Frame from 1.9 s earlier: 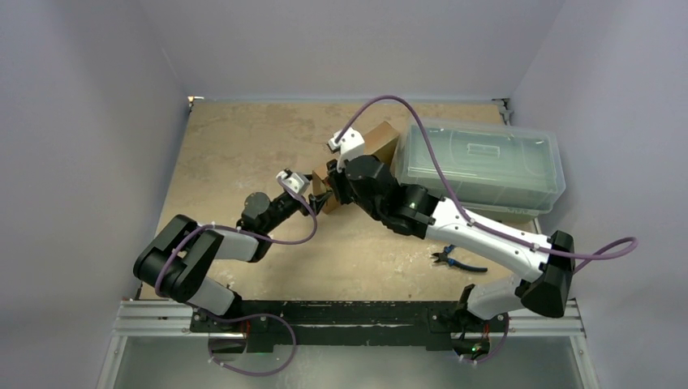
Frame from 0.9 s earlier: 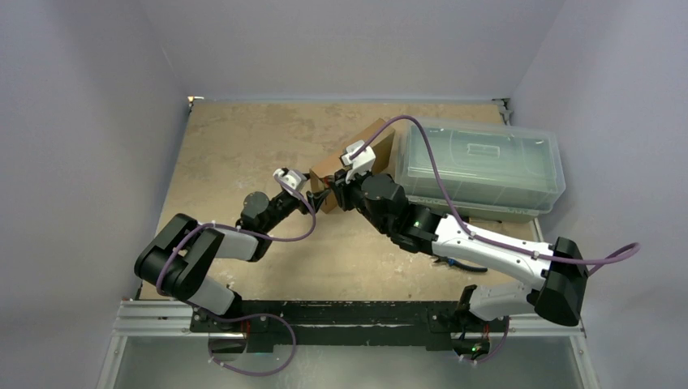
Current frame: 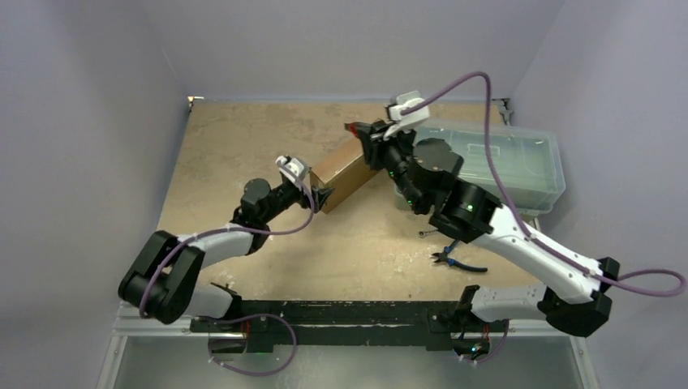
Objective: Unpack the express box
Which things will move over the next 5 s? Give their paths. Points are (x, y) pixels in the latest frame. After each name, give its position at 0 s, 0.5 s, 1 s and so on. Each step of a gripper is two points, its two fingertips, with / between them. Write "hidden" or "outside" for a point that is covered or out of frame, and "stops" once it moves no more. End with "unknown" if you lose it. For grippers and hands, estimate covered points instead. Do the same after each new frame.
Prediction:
brown cardboard box: (351, 164) (351, 164) (351, 164) (351, 164) (351, 164) (354, 165) (350, 163) (350, 164) (350, 164) (350, 165) (318, 199)
red utility knife: (358, 130) (408, 149) (448, 162) (454, 167) (459, 169) (455, 169) (410, 171) (418, 167) (441, 164) (440, 164) (410, 170)
robot's left gripper: (314, 169)/(334, 187) (309, 132)/(333, 145) (342, 124)/(366, 130) (366, 115)/(394, 125) (369, 123)/(396, 135) (372, 134)/(391, 149) (342, 156)/(360, 178) (354, 118)/(379, 133) (369, 122)/(393, 138) (374, 127)/(388, 137) (352, 156)/(363, 170)
robot's right gripper: (363, 127)/(369, 125) (419, 146)/(426, 145) (457, 161)/(464, 161) (464, 165)/(471, 165) (470, 167)/(477, 166) (466, 167)/(472, 167) (417, 165)/(423, 164) (424, 162)/(431, 161) (452, 160)/(458, 160) (448, 161)/(455, 161) (428, 158)/(435, 158)

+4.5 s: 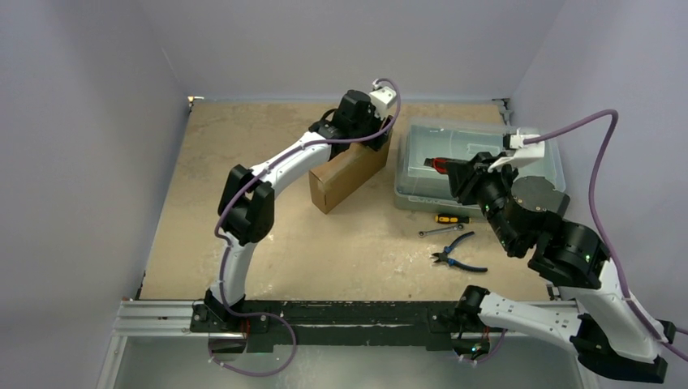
brown cardboard box: (350, 164) (318, 199) (301, 216) (298, 219) stops
red utility knife: (440, 164) (411, 170) (385, 177) (361, 186) (354, 189) (354, 192) (355, 200) (358, 205) stops
robot's left gripper: (373, 127)/(388, 137) (352, 155)/(364, 169) (330, 193)/(339, 211) stops
robot's right gripper: (449, 161)/(455, 161) (429, 158)/(436, 158) (373, 181)/(379, 179) (359, 184)/(365, 183) (356, 184)/(361, 183) (353, 186)/(359, 184) (352, 200)/(358, 198) (358, 206)/(364, 204) (357, 208)/(362, 206) stops

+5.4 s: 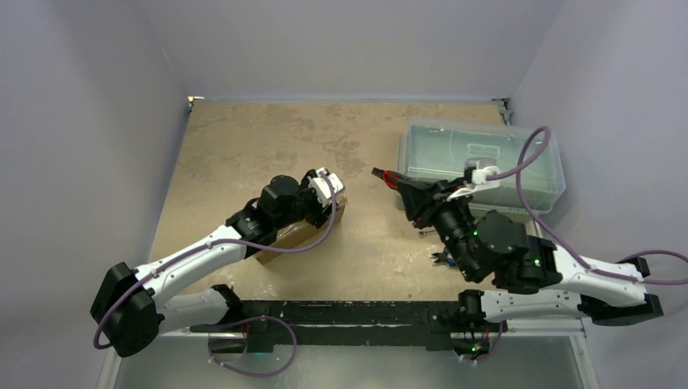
brown cardboard box: (297, 221) (311, 194) (335, 226) (335, 233) (337, 234) (340, 225) stops
red utility knife: (389, 178) (403, 192) (375, 203) (368, 216) hidden hidden (331, 201) (317, 208) (307, 207) stops
robot's left gripper: (328, 189)/(339, 206) (305, 147)/(319, 143) (307, 197)/(313, 179) (265, 198)/(286, 180) (277, 244)/(287, 237) (296, 250)/(311, 240) (266, 209)/(290, 196) (285, 194)/(300, 190) (290, 193)/(297, 191) (287, 197)/(295, 195) (287, 198)/(294, 196)
robot's right gripper: (399, 181)/(405, 180) (410, 193)/(416, 192) (382, 203)/(388, 202) (363, 218)/(369, 216) (379, 218)/(384, 217) (362, 185)/(367, 183) (351, 185)/(356, 183) (314, 208)/(319, 205) (303, 208)/(308, 205) stops

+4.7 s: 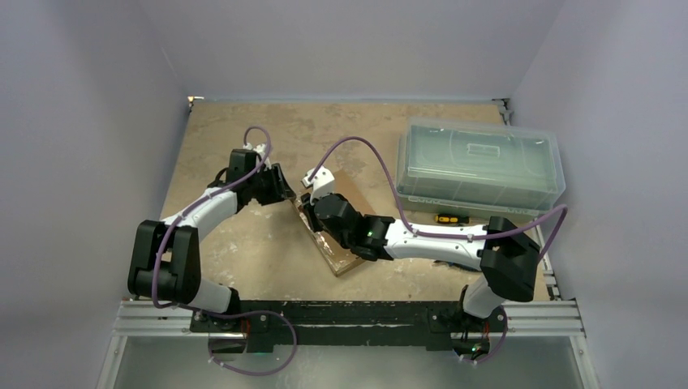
robot's right gripper: (304, 207)/(309, 204) (304, 208)/(309, 205) (303, 211)/(307, 208) (306, 220)/(311, 217) (311, 227)/(316, 225) (311, 229)/(316, 226) (317, 231)/(322, 229) (321, 235)/(326, 232) (327, 244)/(332, 241) (330, 254)/(336, 251) (338, 266)/(344, 264)

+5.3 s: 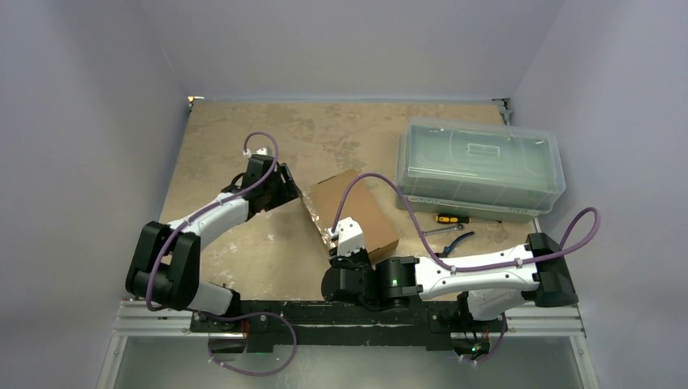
brown cardboard box: (351, 219) (349, 220) (347, 220) (345, 221) (340, 221) (316, 207) (316, 209) (316, 210) (314, 210) (314, 214) (316, 220)
robot's left gripper: (283, 200)/(299, 193) (289, 204)/(305, 201) (300, 224)/(315, 223) (282, 183)/(300, 178) (300, 174)/(315, 170) (275, 199)/(290, 192) (263, 230)/(279, 219) (261, 175)/(280, 167) (271, 180)/(289, 174) (265, 216)/(283, 208) (272, 188)/(289, 183)
robot's right gripper: (339, 264)/(345, 261) (336, 263)/(341, 260) (322, 246)/(328, 243) (371, 249)/(376, 246) (384, 245)/(390, 245) (368, 196)/(373, 195) (348, 140)/(353, 139) (368, 210)/(374, 208) (360, 217)/(366, 216) (346, 180)/(352, 179) (356, 172)/(361, 171)

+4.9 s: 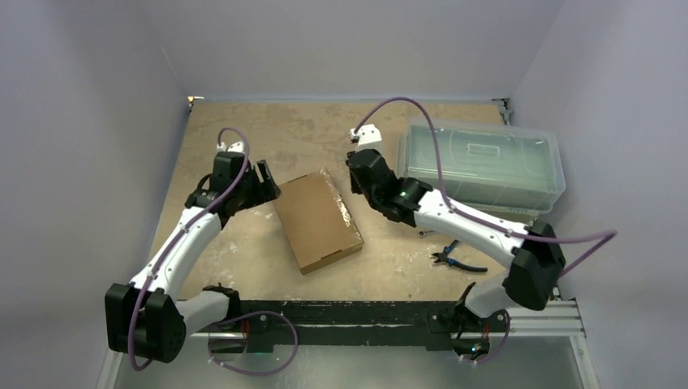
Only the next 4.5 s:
brown cardboard box: (316, 220) (316, 220) (316, 220) (316, 220) (315, 221) (313, 221) (310, 221) (308, 220) (304, 220) (301, 222)
red utility knife: hidden (350, 192) (349, 194) (347, 198) hidden hidden hidden hidden (348, 213) hidden
robot's left gripper: (261, 198)/(280, 192) (314, 170)/(325, 168) (335, 162)/(336, 161) (333, 165)/(333, 165) (330, 165)/(330, 165) (329, 165)/(329, 165) (329, 165)/(329, 165) (328, 165)/(328, 165) (326, 164)/(326, 164) (317, 157)/(326, 157)
robot's right gripper: (354, 171)/(359, 170) (352, 187)/(357, 185) (348, 190)/(353, 188) (347, 193)/(352, 191) (350, 205)/(355, 203) (356, 218)/(361, 215) (358, 228)/(364, 226) (359, 237)/(365, 236) (350, 212)/(356, 211) (365, 218)/(371, 217)

